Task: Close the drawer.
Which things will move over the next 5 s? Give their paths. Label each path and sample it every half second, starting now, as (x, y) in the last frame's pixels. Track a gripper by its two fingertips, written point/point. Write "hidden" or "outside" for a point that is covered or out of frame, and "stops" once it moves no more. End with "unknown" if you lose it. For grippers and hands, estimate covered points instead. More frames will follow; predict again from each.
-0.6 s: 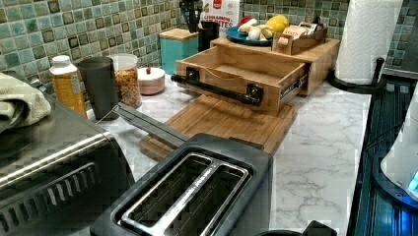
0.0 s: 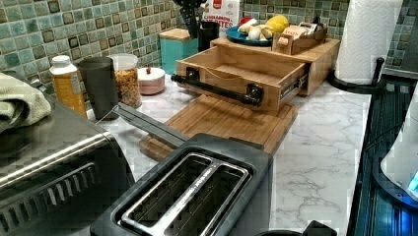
wooden drawer with black handle: (239, 78) (239, 78) (239, 78) (239, 78) (239, 78) (240, 77) (244, 75) (248, 72) (258, 67) (268, 61) (268, 61)
black robot gripper: (192, 37)/(196, 37) (188, 62)/(192, 61) (184, 87)/(188, 86) (192, 101)/(197, 100) (200, 109)/(205, 108) (205, 107)/(209, 107) (214, 98)/(218, 98) (220, 94)/(225, 94) (235, 83)/(239, 83) (249, 72)/(253, 72) (249, 72)/(253, 72)

